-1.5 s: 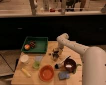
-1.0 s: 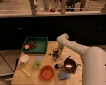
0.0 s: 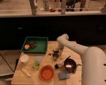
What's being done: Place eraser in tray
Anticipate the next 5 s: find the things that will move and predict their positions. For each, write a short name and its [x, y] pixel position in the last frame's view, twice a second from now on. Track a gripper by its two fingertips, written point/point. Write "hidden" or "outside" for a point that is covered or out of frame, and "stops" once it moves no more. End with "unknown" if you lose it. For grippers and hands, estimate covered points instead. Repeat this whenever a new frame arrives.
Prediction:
black and tan eraser: [58, 50] [58, 51] [58, 51] [58, 51] [58, 50] [57, 49] [57, 48] [57, 47] [56, 48] [55, 49] [54, 50]
robot's right gripper: [60, 56]/[59, 48] [59, 56]/[59, 47] [59, 55]/[58, 48] [58, 52]/[58, 51] [58, 51]/[58, 50] [59, 49]/[59, 48] [59, 48]/[59, 46] [57, 50]/[56, 43] [55, 48]/[54, 44] [54, 47]/[53, 45] [55, 50]/[53, 43]

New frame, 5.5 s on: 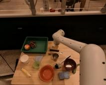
black and tan eraser: [54, 50] [54, 50] [54, 50] [54, 49] [54, 48] [53, 46] [53, 45] [52, 45] [51, 44] [50, 44] [48, 44]
robot's right gripper: [56, 51]/[54, 42] [54, 50]/[54, 42] [53, 52]/[53, 44] [54, 52]/[54, 48] [54, 49]/[54, 49] [53, 46]/[53, 45] [51, 45]/[51, 44] [49, 44]/[49, 44] [48, 45]/[47, 44] [46, 45]/[46, 44] [45, 45]/[44, 44]

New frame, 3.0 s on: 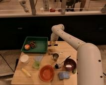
black and tan eraser: [53, 45] [52, 45] [51, 44] [50, 44] [48, 44] [47, 44] [46, 44] [45, 44] [44, 44] [43, 44] [42, 44]
robot's right gripper: [51, 45]/[51, 44] [49, 44]/[49, 44] [48, 45]/[47, 44] [46, 45]/[46, 44] [45, 45]/[44, 44] [43, 45]/[43, 44] [42, 45]/[42, 44] [42, 45]/[41, 44] [41, 45]/[41, 44] stops

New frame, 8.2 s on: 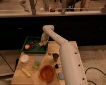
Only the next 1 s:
robot's right gripper: [43, 46]/[42, 44] [44, 47]/[41, 43] [46, 47]/[41, 42]

